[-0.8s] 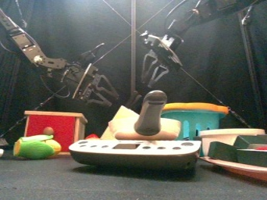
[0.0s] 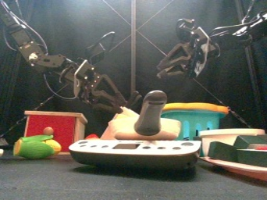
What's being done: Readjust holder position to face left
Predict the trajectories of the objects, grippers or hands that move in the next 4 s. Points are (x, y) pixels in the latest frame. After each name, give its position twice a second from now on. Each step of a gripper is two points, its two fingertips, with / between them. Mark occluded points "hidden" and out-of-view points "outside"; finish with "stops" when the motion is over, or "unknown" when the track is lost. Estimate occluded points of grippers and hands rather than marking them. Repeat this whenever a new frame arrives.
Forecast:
left gripper: (126, 104)/(121, 111) (122, 113)/(117, 118) (118, 121)/(112, 125) (114, 123)/(110, 127) (116, 124)/(110, 127) (121, 125)/(113, 128) (126, 124)/(117, 128) (127, 124)/(119, 128) (119, 118)/(114, 121)
right gripper: (157, 68)/(158, 76) (159, 69)/(159, 77) (161, 70)/(161, 78) (161, 70)/(161, 78) (161, 70)/(161, 78) (161, 70)/(161, 78) stops

